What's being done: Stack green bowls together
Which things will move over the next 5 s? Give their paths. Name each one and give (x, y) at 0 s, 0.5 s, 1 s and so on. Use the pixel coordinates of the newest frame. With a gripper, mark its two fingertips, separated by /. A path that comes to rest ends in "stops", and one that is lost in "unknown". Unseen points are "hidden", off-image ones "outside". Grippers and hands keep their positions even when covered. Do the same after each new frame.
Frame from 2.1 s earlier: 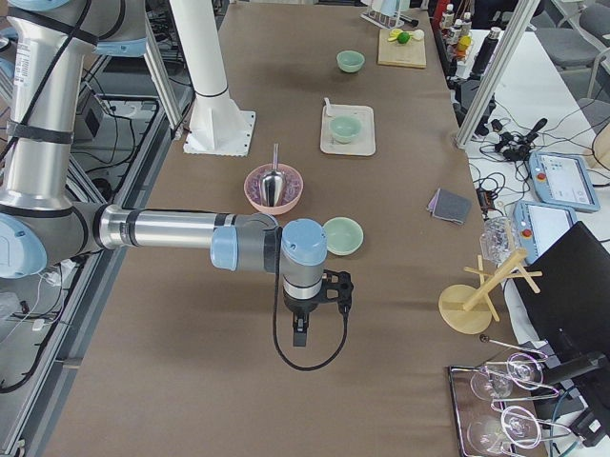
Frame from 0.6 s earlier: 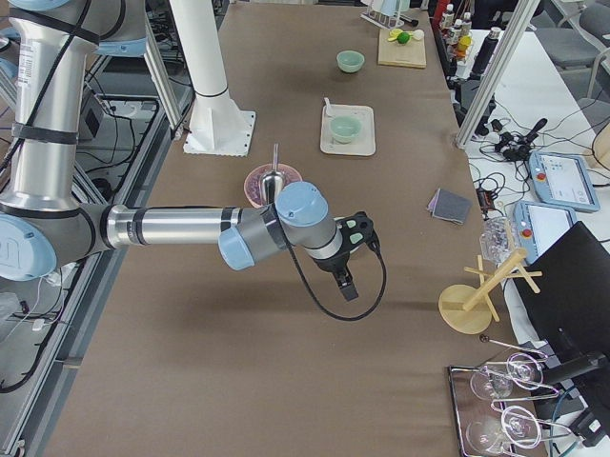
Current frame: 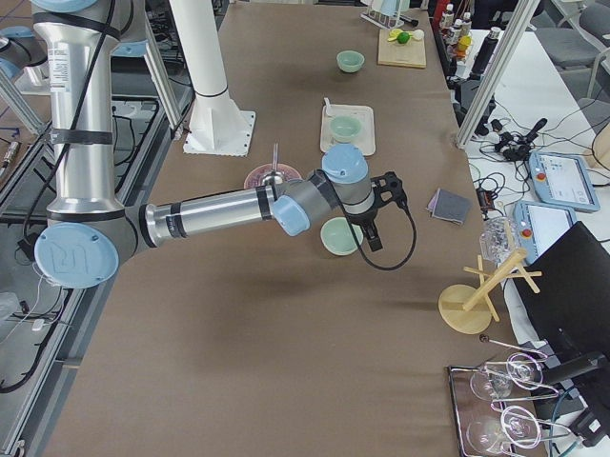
light green bowl: (350, 61) (350, 61) (350, 61) (350, 61) (350, 61) (350, 61) (350, 61) (350, 61) (351, 61) (357, 68) (357, 80)
robot's left gripper: outside (361, 10)/(357, 17) (358, 27)/(355, 35) (355, 40)/(352, 48) (352, 47)/(350, 54) (351, 51)/(350, 54) (351, 52)/(350, 54) (351, 52)/(350, 53) (353, 50)/(353, 51) (360, 54)/(360, 54) (360, 69)/(360, 70)
robot's right gripper: (363, 220)/(375, 248) (360, 216)/(366, 241) (354, 219)/(356, 244) stops

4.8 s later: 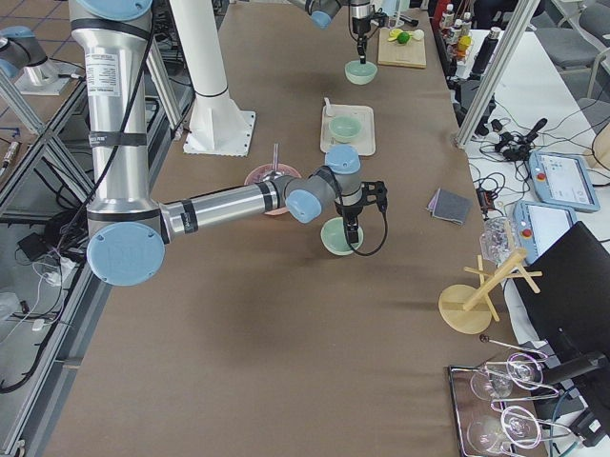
light green bowl: (360, 72) (354, 90) (347, 107) (344, 117) (343, 120) (345, 123) stops
robot's left gripper: (361, 63)/(361, 63) (355, 82)/(355, 82) (345, 101)/(345, 102) (342, 107)/(342, 107) (342, 108)/(342, 109) (343, 110)/(343, 110) (346, 113)/(346, 114) (346, 113)/(346, 114) (345, 114)/(345, 114) (345, 112)/(345, 116) (350, 92)/(348, 102)

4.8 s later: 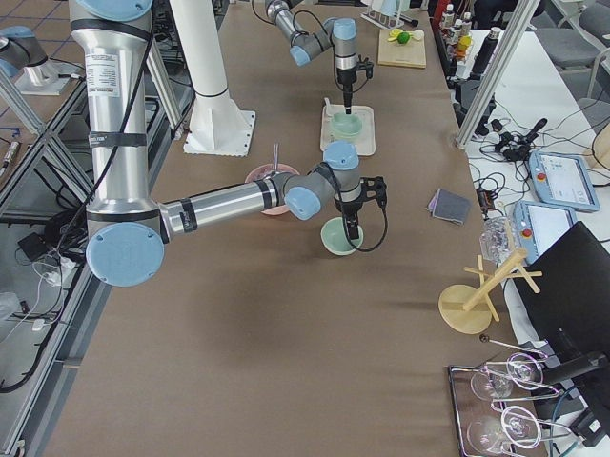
light green bowl: (342, 236) (342, 236) (342, 236) (342, 236) (342, 236) (342, 236) (342, 234) (341, 231) (351, 207) (361, 174) (354, 139)
robot's left gripper: (347, 105)/(346, 113) (354, 67)/(350, 77) (365, 31)/(358, 42) (366, 26)/(358, 37) (366, 25)/(358, 37) (366, 25)/(359, 37) (366, 25)/(359, 37) (366, 26)/(359, 37) (362, 22)/(356, 31) (354, 7)/(351, 16) outside
robot's right gripper: (352, 213)/(355, 237) (349, 218)/(351, 243) (339, 230)/(342, 254) (335, 239)/(337, 262) (337, 248)/(338, 261) (339, 248)/(340, 257) (339, 250)/(340, 255) (341, 249)/(341, 250) (353, 225)/(353, 226) (364, 185)/(364, 186) (356, 150)/(356, 151)

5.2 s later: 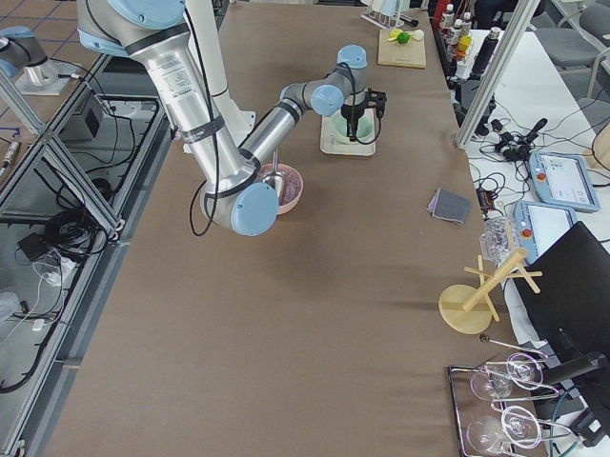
light green bowl: (352, 125) (346, 115) (344, 112) (344, 114) (344, 116) (345, 117) (346, 119) (347, 120) stops
robot's right gripper: (352, 140)/(352, 141) (342, 123)/(342, 124) (340, 120)/(340, 121) (339, 123)/(338, 123) (339, 124)/(339, 125) (341, 125)/(340, 126) (342, 126)/(342, 127) (343, 128)/(342, 129) (342, 129)/(342, 129) (343, 126)/(341, 130) (345, 115)/(341, 130)

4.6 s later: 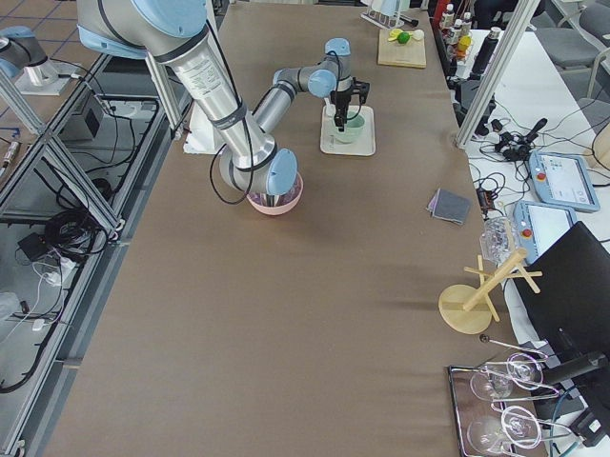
robot's right gripper: (343, 124)/(341, 131) (347, 114)/(343, 130) (353, 124)/(352, 141) (367, 156)/(371, 174) (348, 218)/(357, 239) (314, 250)/(320, 277) (289, 275)/(291, 306) (281, 283)/(281, 315) stops

